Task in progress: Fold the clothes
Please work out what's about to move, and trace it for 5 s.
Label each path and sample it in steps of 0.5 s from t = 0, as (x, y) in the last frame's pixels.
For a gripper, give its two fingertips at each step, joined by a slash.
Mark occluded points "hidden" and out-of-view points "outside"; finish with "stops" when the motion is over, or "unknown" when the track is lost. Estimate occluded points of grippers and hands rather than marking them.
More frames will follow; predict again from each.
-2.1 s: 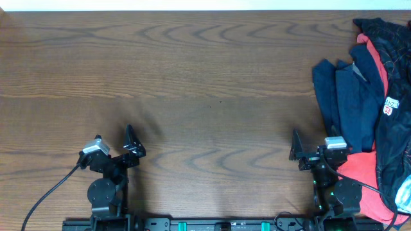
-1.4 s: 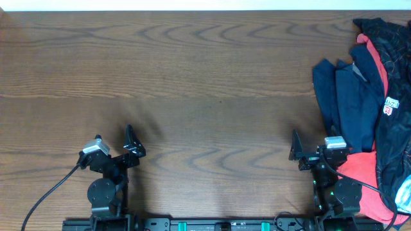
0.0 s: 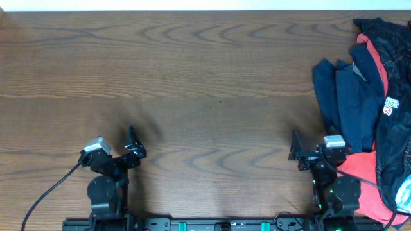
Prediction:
black patterned jersey: (394, 106) (394, 106) (394, 106) (394, 106) (394, 106) (394, 106) (388, 105) (356, 102) (323, 109) (303, 117) (304, 117)
robot's left gripper: (102, 137)/(131, 127) (99, 140)/(131, 127) (102, 140)/(133, 127) (102, 140)/(133, 127) (102, 140)/(133, 127) (102, 140)/(133, 127) (102, 140)/(133, 127) (102, 140)/(133, 127) (102, 140)/(133, 127) (120, 133)/(148, 119) (168, 155)/(192, 142)
robot's right gripper: (293, 131)/(328, 128) (300, 127)/(335, 130) (342, 125)/(372, 142) (367, 140)/(384, 158) (387, 142)/(387, 142) (380, 134)/(384, 139) (355, 119)/(355, 119) (254, 130)/(254, 130) (179, 129)/(181, 127) (234, 117)/(264, 112) (287, 115)/(320, 122)

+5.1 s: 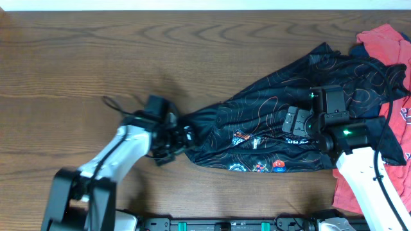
black patterned jersey: (304, 117) (274, 117) (213, 117) (189, 116) (189, 116) (187, 116) (181, 117) (178, 117) (178, 117) (178, 117) (180, 109)
robot's left gripper: (176, 158)/(200, 145) (189, 152)/(190, 152) (83, 94)/(99, 82) (137, 144)/(163, 129) (168, 171)/(193, 158) (173, 169)/(174, 169) (121, 154)/(121, 154) (106, 158)/(107, 157) (107, 158)/(108, 157) (107, 158)/(108, 158) (112, 154)/(112, 153)
robot's right gripper: (288, 116)/(320, 123) (288, 121)/(321, 128) (291, 123)/(324, 131) (291, 125)/(324, 133) (291, 127)/(324, 135) (290, 129)/(322, 137) (277, 135)/(304, 144) (265, 113)/(283, 123) (267, 108)/(285, 119) (274, 113)/(278, 116) (281, 121)/(281, 121)

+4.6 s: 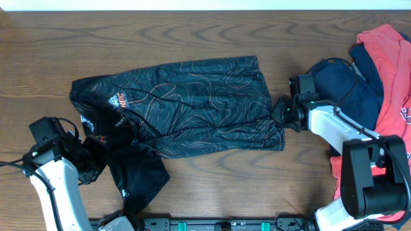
black patterned jersey: (178, 117) (181, 106) (184, 96) (197, 114) (193, 93) (178, 44) (173, 29) (189, 71) (198, 94) (198, 86) (197, 81)
robot's left gripper: (107, 158)/(108, 158) (113, 150)/(114, 150) (93, 106)/(93, 106) (84, 106)/(84, 106) (84, 64)/(85, 64) outside (80, 32)/(80, 32) (126, 129)/(126, 129) (135, 160)/(135, 160) (119, 114)/(119, 114) (121, 95)/(122, 94)
robot's right gripper: (276, 116)/(276, 116) (284, 113)/(284, 113) (307, 99)/(307, 99) (346, 85)/(346, 85) (306, 61)/(306, 61) outside (340, 27)/(340, 27) (313, 121)/(313, 121) (313, 143)/(313, 143) (305, 99)/(305, 99) (293, 84)/(294, 85)

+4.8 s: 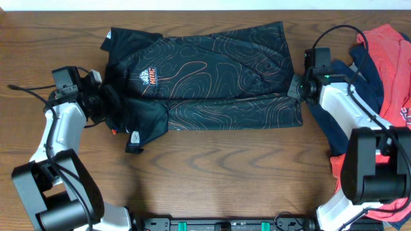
robot's left gripper: (121, 101)/(121, 101) (117, 111)/(134, 95) (129, 134)/(150, 120) (136, 133)/(143, 130) (123, 139)/(137, 133) (146, 130)/(147, 130) (135, 85)/(155, 74) (95, 117)/(109, 108) (104, 125)/(113, 120) (114, 125)/(114, 125) (88, 138)/(89, 137)
robot's right gripper: (298, 90)/(298, 90) (286, 85)/(294, 88) (283, 105)/(290, 106) (283, 106)/(290, 107) (283, 106)/(290, 107) (284, 107)/(290, 108) (284, 107)/(290, 109) (284, 109)/(290, 110) (284, 109)/(290, 111) (284, 109)/(290, 111) (287, 112)/(292, 113)

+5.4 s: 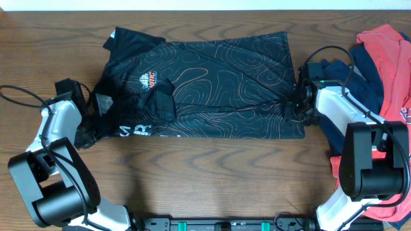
black patterned jersey: (199, 87) (199, 89) (196, 96) (194, 107) stops
robot's left gripper: (95, 142)/(99, 139) (103, 125)/(118, 115) (111, 136)/(112, 135) (102, 156)/(103, 156) (76, 110)/(101, 91) (91, 61)/(115, 49) (93, 61)/(117, 52) (118, 57)/(119, 57) (119, 60)/(119, 59) (118, 62)/(119, 62) (119, 63)/(119, 63)
robot's right gripper: (289, 120)/(295, 122) (288, 119)/(295, 120) (290, 128)/(293, 129) (288, 153)/(290, 154) (277, 106)/(297, 110) (276, 106)/(296, 111) (276, 108)/(295, 113) (276, 101)/(293, 104) (271, 45)/(288, 48) (270, 47)/(285, 50) (269, 50)/(279, 52)

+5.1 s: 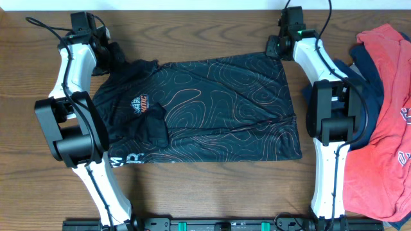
black patterned jersey: (193, 110) (195, 114) (198, 131) (200, 134) stops
robot's left gripper: (119, 63)/(119, 63) (121, 74)/(121, 73) (120, 100)/(121, 100) (101, 111)/(101, 110) (102, 132)/(103, 131) (102, 137)/(103, 136) (101, 138)/(102, 137) (139, 125)/(143, 124) (144, 124)/(151, 124) (136, 117)/(142, 116) (128, 144)/(133, 142)
robot's right gripper: (273, 51)/(276, 51) (283, 62)/(283, 62) (305, 88)/(305, 88) (307, 100)/(307, 100) (305, 122)/(305, 122) (301, 140)/(303, 140) (302, 137)/(308, 139) (290, 132)/(298, 133) (290, 132)/(298, 133) (289, 134)/(298, 136) (286, 137)/(299, 140)

